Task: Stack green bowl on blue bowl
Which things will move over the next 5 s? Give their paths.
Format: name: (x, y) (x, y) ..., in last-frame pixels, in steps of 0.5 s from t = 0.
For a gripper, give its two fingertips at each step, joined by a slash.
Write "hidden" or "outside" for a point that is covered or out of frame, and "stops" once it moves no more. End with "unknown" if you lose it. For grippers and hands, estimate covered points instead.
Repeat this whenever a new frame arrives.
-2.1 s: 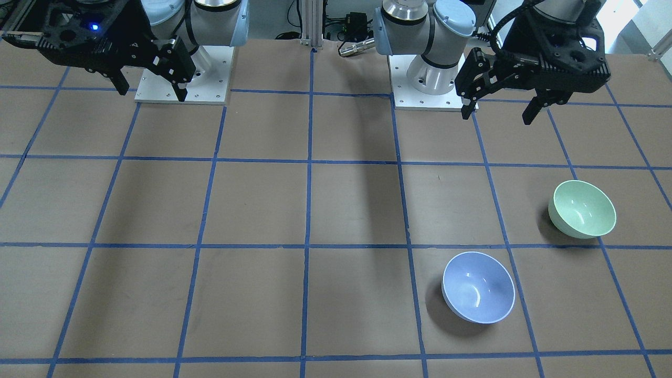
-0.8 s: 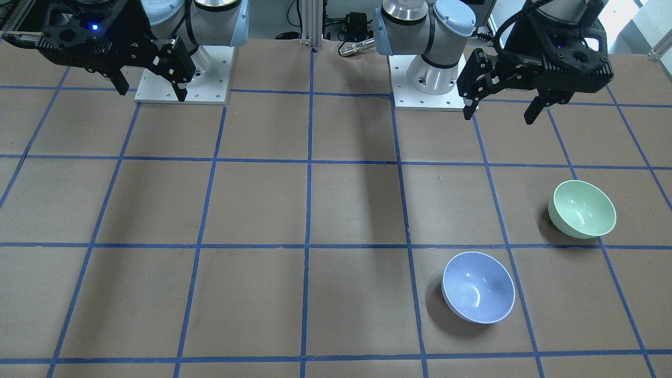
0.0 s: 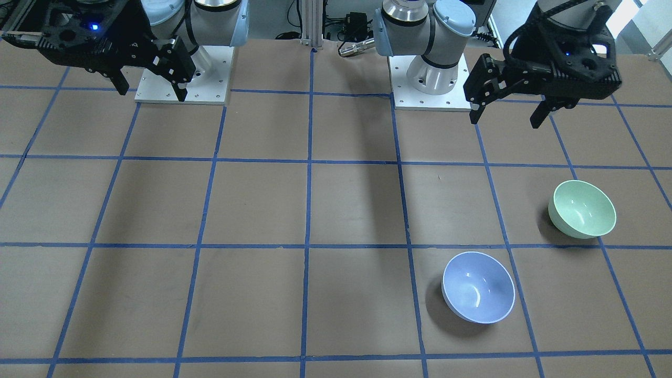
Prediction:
robot's left gripper: (530, 126)/(475, 122) (595, 144)/(544, 142) (643, 169)/(594, 165) (664, 185)/(619, 180) (662, 192)/(624, 188) (643, 203)/(611, 199) (627, 212)/(597, 207) (616, 219)/(586, 212) (610, 219)/(583, 212) (599, 218)/(585, 214) (589, 214)/(585, 213)

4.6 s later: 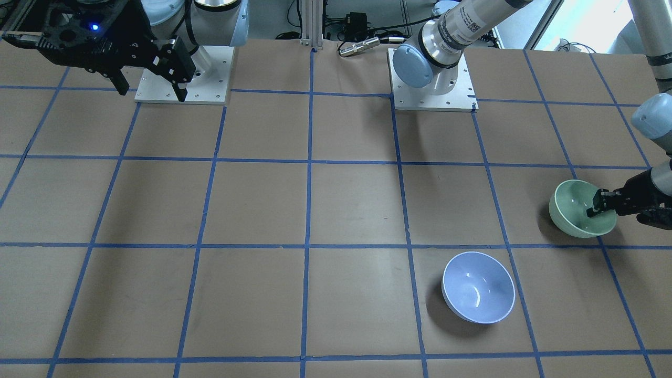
green bowl: (583, 209) (581, 206) (579, 205) (577, 207) (571, 219) (565, 231) (550, 247) (523, 270) (500, 288) (499, 286) (496, 284)
robot's left gripper: (595, 216)/(586, 214) (589, 214)/(585, 213) (590, 215)/(586, 214) (591, 214)/(589, 213) (595, 211)/(592, 211) (587, 225)/(585, 225) (554, 250)/(552, 250) (528, 272)/(526, 272) (512, 286)/(509, 287) (512, 283)/(509, 284) (513, 279)/(511, 280)

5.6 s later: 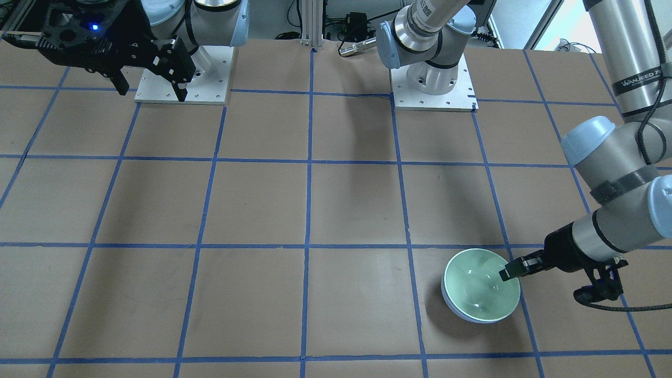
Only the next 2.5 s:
robot's left gripper: (516, 273)/(503, 276) (531, 257)/(499, 264) (525, 218)/(482, 223) (502, 171)/(454, 172) (489, 144)/(439, 142) (492, 137)/(441, 134)

